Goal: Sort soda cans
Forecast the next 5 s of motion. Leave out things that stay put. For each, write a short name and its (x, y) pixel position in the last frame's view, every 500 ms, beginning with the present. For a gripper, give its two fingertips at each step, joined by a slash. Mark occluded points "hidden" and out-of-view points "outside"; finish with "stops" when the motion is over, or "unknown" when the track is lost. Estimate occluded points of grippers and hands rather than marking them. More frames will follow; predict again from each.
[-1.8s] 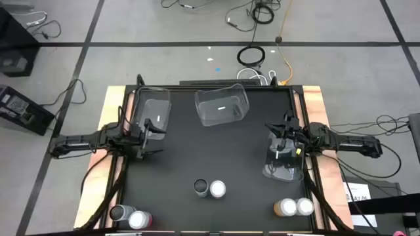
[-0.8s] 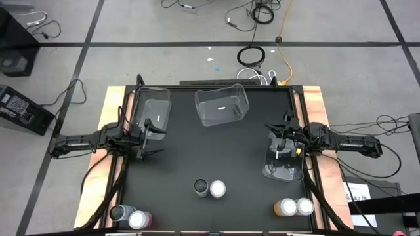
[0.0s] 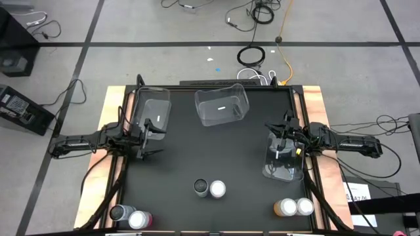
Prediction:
robot's right gripper: (265, 124)/(265, 124) (265, 124)/(265, 124) (264, 127)/(264, 127) (266, 119)/(266, 119) (256, 115)/(256, 115) (245, 117)/(245, 117) (230, 120)/(230, 120) (221, 111)/(221, 111) (220, 106)/(220, 106) (224, 107)/(224, 107) (224, 108)/(224, 108)

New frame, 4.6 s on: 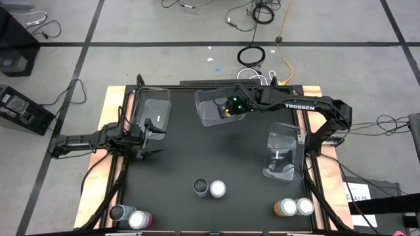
clear plastic bin: (222, 106) (222, 106) (222, 106) (221, 110) (219, 117) (217, 125) (215, 134) (214, 139) stops
robot's right gripper: (225, 108)/(225, 108) (224, 109)/(224, 109) (226, 120)/(227, 113) (224, 118)/(224, 114) (227, 123)/(227, 122) (233, 128)/(233, 128) (231, 136)/(231, 136) (230, 141)/(230, 141) (230, 142)/(230, 142) (229, 141)/(229, 141) (230, 140)/(227, 139)

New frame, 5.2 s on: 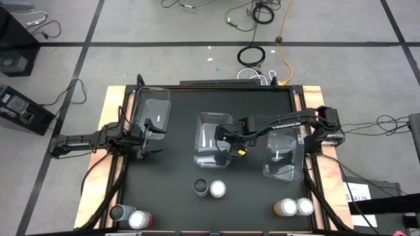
clear plastic bin: (284, 153) (284, 153) (284, 153) (284, 153) (284, 153) (282, 151) (271, 142) (258, 136) (252, 134) stops
robot's right gripper: (231, 139)/(227, 138) (232, 133)/(231, 129) (241, 131)/(244, 129) (255, 135)/(259, 135) (263, 143)/(269, 144) (260, 153)/(264, 154) (253, 145)/(253, 145) (237, 138)/(238, 138) (233, 139)/(233, 139) stops

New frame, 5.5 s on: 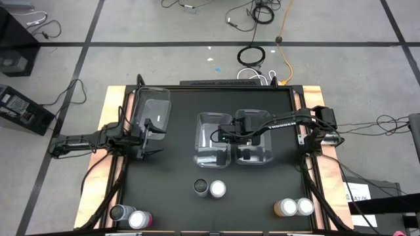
robot's left gripper: (166, 134)/(162, 150) (166, 134)/(162, 150) (166, 134)/(162, 150) (166, 134)/(162, 150) (166, 137)/(161, 144) (166, 134)/(161, 142) (159, 124)/(153, 132) (157, 113)/(163, 120) (159, 115)/(170, 119) (163, 119)/(172, 121) (165, 122)/(171, 123)
robot's right gripper: (233, 140)/(235, 140) (233, 138)/(236, 138) (238, 131)/(241, 131) (239, 139)/(242, 139) (243, 149)/(246, 149) (245, 151)/(249, 150) (248, 151)/(251, 149) (250, 148)/(253, 146) (252, 151)/(255, 149) (264, 165)/(266, 162) (268, 173)/(270, 170)

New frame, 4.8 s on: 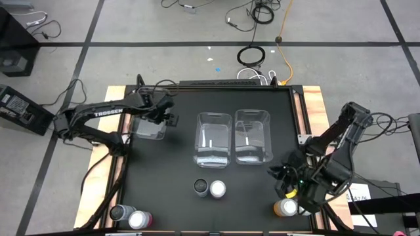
clear plastic bin: (151, 113) (151, 116) (153, 131) (156, 136) (166, 138) (174, 140) stops
robot's left gripper: (163, 120)/(172, 122) (166, 126)/(167, 126) (172, 143)/(172, 143) (174, 145)/(174, 145) (182, 146)/(183, 146) (194, 151)/(194, 151) (192, 149)/(195, 148) (191, 152)/(196, 151) (192, 149)/(196, 149) (191, 147)/(195, 148) (198, 144)/(199, 148)
robot's right gripper: (268, 172)/(270, 169) (269, 172)/(271, 169) (277, 166)/(279, 163) (279, 162)/(281, 159) (288, 168)/(289, 164) (291, 169)/(292, 166) (293, 172)/(294, 168) (293, 171)/(293, 167) (293, 171)/(293, 167) (295, 172)/(295, 168) (288, 169)/(289, 166)

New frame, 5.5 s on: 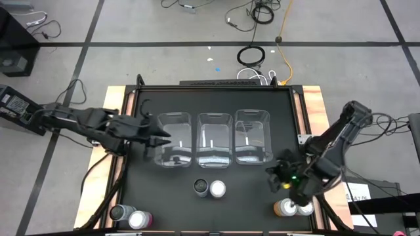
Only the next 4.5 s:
robot's left gripper: (171, 136)/(171, 141) (166, 152)/(166, 157) (175, 158)/(174, 163) stops
robot's right gripper: (265, 170)/(266, 170) (263, 181)/(263, 181) (263, 180)/(263, 180) (269, 180)/(273, 174) (274, 183)/(283, 167) (273, 184)/(282, 167) (274, 186)/(283, 168) (272, 189)/(280, 171) (280, 203)/(285, 183) (286, 211)/(288, 189)

